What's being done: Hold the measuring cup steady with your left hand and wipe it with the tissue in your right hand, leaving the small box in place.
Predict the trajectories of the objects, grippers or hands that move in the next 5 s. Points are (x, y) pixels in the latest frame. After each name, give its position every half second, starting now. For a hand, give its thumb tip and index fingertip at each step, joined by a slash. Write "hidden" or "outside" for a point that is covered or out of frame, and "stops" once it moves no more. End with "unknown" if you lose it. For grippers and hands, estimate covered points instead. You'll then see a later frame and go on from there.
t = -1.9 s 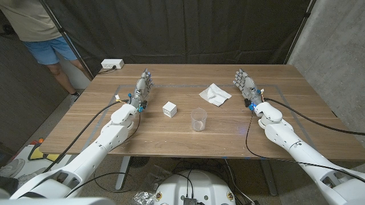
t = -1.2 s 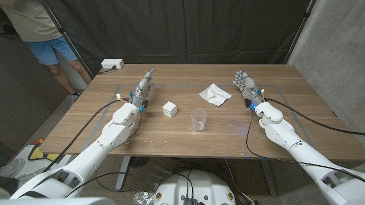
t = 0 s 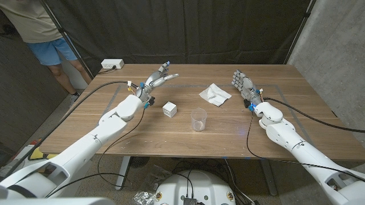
left robot hand: (179, 75)/(169, 62) (188, 81)/(180, 64) (192, 88)/(189, 69) (193, 97)/(192, 76) (194, 106)/(195, 83) (195, 116)/(199, 90) (197, 123)/(203, 96) (197, 126)/(204, 100) (199, 124)/(206, 105) (200, 123)/(207, 109) (201, 121)/(208, 110)
right robot hand: (238, 70)/(234, 73) (237, 71)/(233, 73) (236, 71)/(232, 73) (233, 71)/(230, 73) (231, 71)/(228, 74) (230, 72)/(228, 75) (231, 72)/(228, 75) stops

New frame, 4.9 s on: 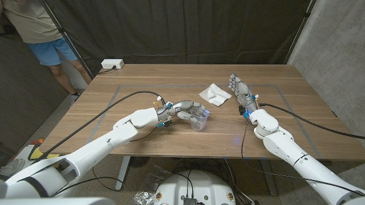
clear plastic measuring cup: (199, 119) (196, 110) (192, 105) (188, 99) (185, 95) (184, 94) stops
left robot hand: (201, 122)/(209, 112) (197, 114)/(204, 102) (194, 108)/(200, 96) (192, 102)/(195, 89) (190, 99)/(193, 86) (189, 97)/(191, 84) stops
right robot hand: (233, 73)/(230, 76) (229, 73)/(227, 76) (222, 77)/(221, 77) (215, 81)/(215, 78) (211, 85)/(213, 80) (209, 88)/(212, 82) (207, 92)/(212, 85) (208, 96)/(213, 88) (210, 97)/(213, 90) (212, 98)/(214, 91) (214, 97)/(214, 92)

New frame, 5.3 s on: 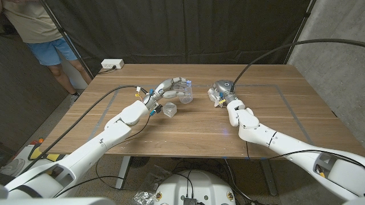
clear plastic measuring cup: (184, 92) (185, 91) (184, 90) (185, 89) (186, 89) (186, 88) (186, 85) (186, 84) (186, 81) stops
white tissue: (217, 97) (217, 92) (216, 91) (210, 91) (206, 87) (203, 84) (200, 82) (200, 82) (201, 85) (202, 88) (201, 84)
left robot hand: (189, 94)/(190, 82) (189, 93)/(190, 81) (189, 92)/(190, 80) (190, 92)/(192, 79) (190, 92)/(192, 79) (190, 90)/(192, 78) (190, 87)/(192, 74) (191, 85)/(192, 72) (190, 82)/(191, 69) stops
right robot hand: (213, 95)/(213, 89) (214, 88)/(214, 84) (213, 86)/(213, 82) (208, 86)/(209, 81) (204, 83)/(205, 78) (201, 81)/(202, 75) (199, 78)/(201, 73) (198, 78)/(200, 73) (200, 81)/(202, 76) (201, 84)/(203, 79) (200, 80)/(202, 75)

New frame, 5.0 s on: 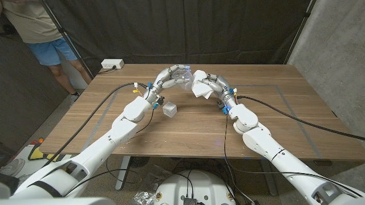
clear plastic measuring cup: (185, 80) (185, 80) (185, 80) (184, 80) (183, 78) (182, 77) (181, 77) (182, 78) (181, 82) (180, 86) (178, 89)
white tissue: (201, 85) (198, 78) (196, 75) (195, 76) (195, 79) (195, 82) (197, 85) (204, 85) (209, 86) (213, 89) (217, 92)
left robot hand: (189, 80)/(189, 68) (189, 81)/(190, 69) (189, 82)/(190, 69) (188, 81)/(189, 68) (187, 79)/(188, 66) (186, 78)/(187, 64) (186, 78)/(187, 64) (186, 80)/(188, 67) (188, 84)/(188, 71) (187, 88)/(188, 76) (184, 91)/(185, 79)
right robot hand: (200, 81)/(202, 76) (197, 74)/(199, 69) (195, 71)/(196, 66) (194, 71)/(195, 67) (194, 74)/(196, 69) (194, 77)/(196, 73) (197, 81)/(199, 77) (204, 81)/(207, 76) (209, 82)/(211, 77) (214, 85)/(215, 79) (216, 89)/(217, 83)

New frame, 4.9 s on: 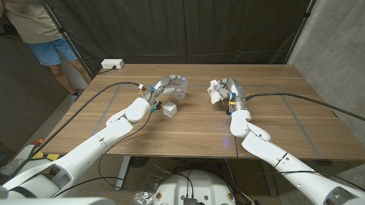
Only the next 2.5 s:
white tissue: (217, 92) (218, 98) (220, 102) stops
left robot hand: (184, 91)/(185, 79) (183, 93)/(183, 82) (183, 95)/(181, 84) (185, 94)/(180, 82) (188, 91)/(180, 78) (190, 87)/(180, 73)
right robot hand: (216, 88)/(217, 83) (217, 94)/(218, 89) (218, 99)/(219, 94) (217, 99)/(219, 93) (213, 98)/(218, 90) (209, 97)/(218, 88)

